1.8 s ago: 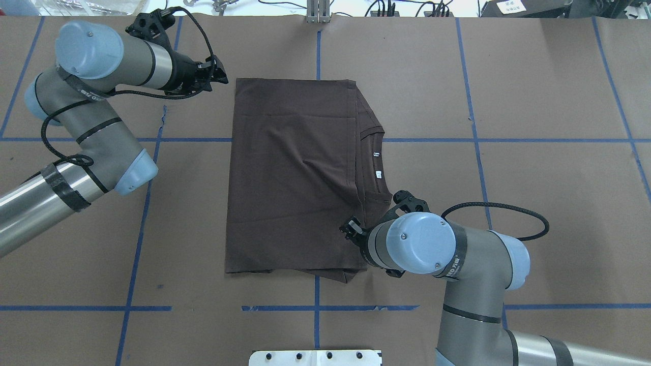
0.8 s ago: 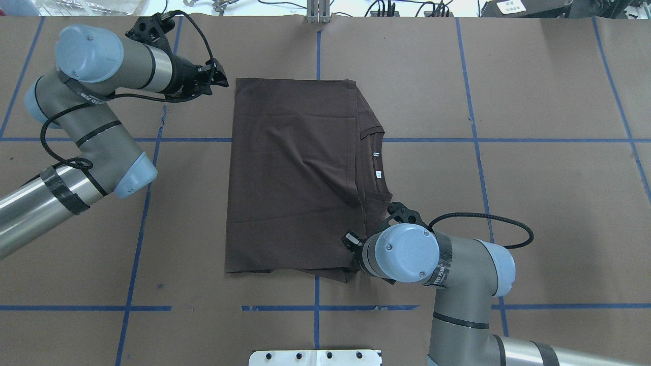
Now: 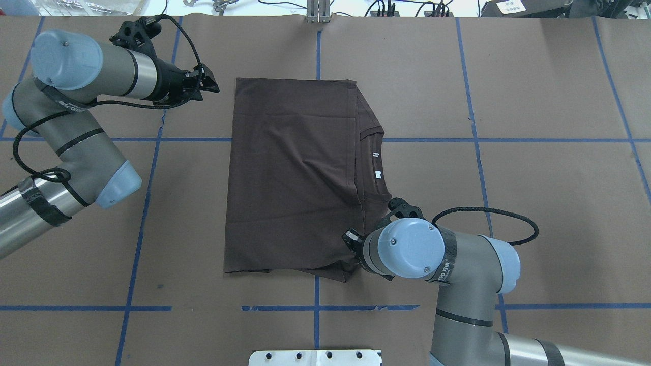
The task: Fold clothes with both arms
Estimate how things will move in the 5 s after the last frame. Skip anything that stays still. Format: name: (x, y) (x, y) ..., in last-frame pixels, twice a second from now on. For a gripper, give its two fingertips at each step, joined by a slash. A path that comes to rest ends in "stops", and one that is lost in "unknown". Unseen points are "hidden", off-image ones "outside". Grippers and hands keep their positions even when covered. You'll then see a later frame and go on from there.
dark brown T-shirt: (302, 177) (304, 179) (305, 182) (305, 182) (305, 182) (305, 182) (305, 182) (310, 193) (314, 205) (317, 209) (320, 204)
robot's left gripper: (201, 97)/(217, 89) (212, 139)/(227, 129) (219, 225)/(236, 212) (221, 261)/(239, 248) (221, 269)/(239, 257) (224, 270)/(238, 261) (225, 273)/(239, 264) (233, 270)/(233, 270) (239, 279)/(239, 278) (248, 298)/(248, 298) (258, 259)/(258, 259)
robot's right gripper: (360, 256)/(360, 256) (361, 259)/(361, 260) (361, 261)/(362, 262) (361, 262)/(361, 263) (360, 262)/(361, 262) (359, 262)/(360, 263) (360, 262)/(360, 263) (360, 262)/(361, 263) (371, 269)/(372, 270) (386, 296)/(387, 297) (381, 247)/(382, 248)

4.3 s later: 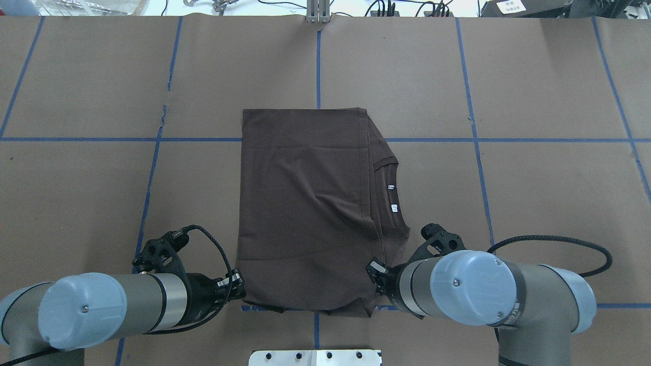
dark brown T-shirt: (316, 211) (319, 207) (321, 202) (323, 197) (317, 169) stops
robot's left gripper: (243, 290)/(243, 289) (257, 290)/(257, 290) (255, 230)/(256, 229) (253, 177)/(253, 176) (253, 126)/(254, 126) (239, 91)/(247, 87) (215, 75)/(243, 60) (192, 73)/(219, 57) (186, 69)/(213, 52) (181, 71)/(208, 54) (180, 73)/(206, 55)
robot's right gripper: (380, 287)/(381, 288) (387, 279)/(388, 280) (380, 222)/(381, 223) (376, 173)/(376, 174) (366, 128)/(366, 129) (359, 94)/(374, 105) (342, 80)/(372, 103) (318, 150)/(342, 167) (311, 206)/(315, 208) (309, 213)/(317, 212) (310, 219)/(319, 216)

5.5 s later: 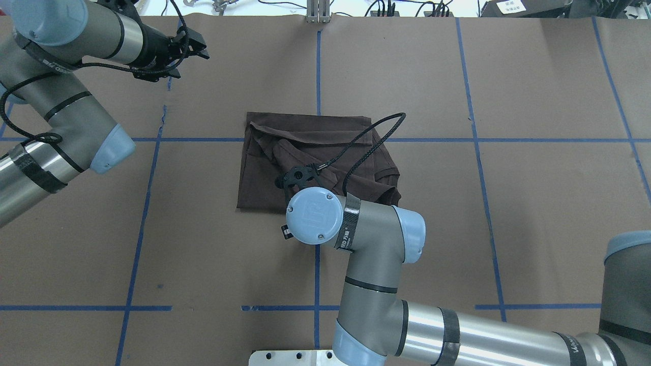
robot's left gripper: (180, 73)/(206, 56) (180, 74)/(206, 56) (180, 74)/(206, 56) (180, 73)/(206, 56) (180, 73)/(207, 56) (179, 74)/(206, 57) (180, 74)/(206, 56) (181, 75)/(207, 57) (181, 75)/(208, 57) (174, 78)/(201, 62) (118, 76)/(148, 76)
robot's right gripper: (309, 225)/(320, 221) (310, 228)/(320, 224) (311, 223)/(321, 219) (314, 221)/(318, 219) (318, 204)/(318, 204) (342, 156)/(342, 156) (358, 126)/(358, 126) (368, 106)/(368, 106) (371, 103)/(375, 101) (391, 93)/(423, 83) (492, 83)/(528, 79)

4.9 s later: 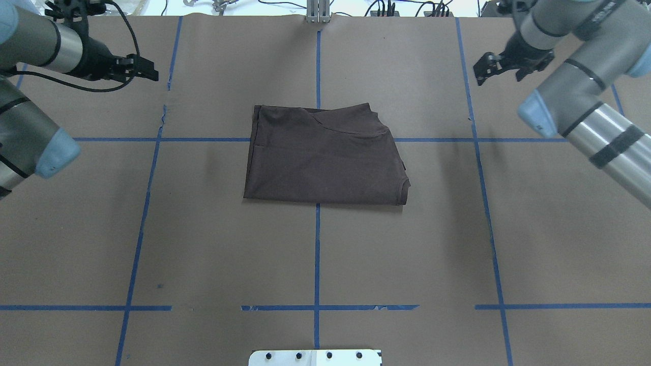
robot's left gripper: (128, 79)/(158, 77) (29, 58)/(60, 70) outside outside outside outside outside outside outside stops
robot's right gripper: (477, 83)/(513, 79) (588, 90)/(627, 89) outside outside outside outside outside outside outside outside outside

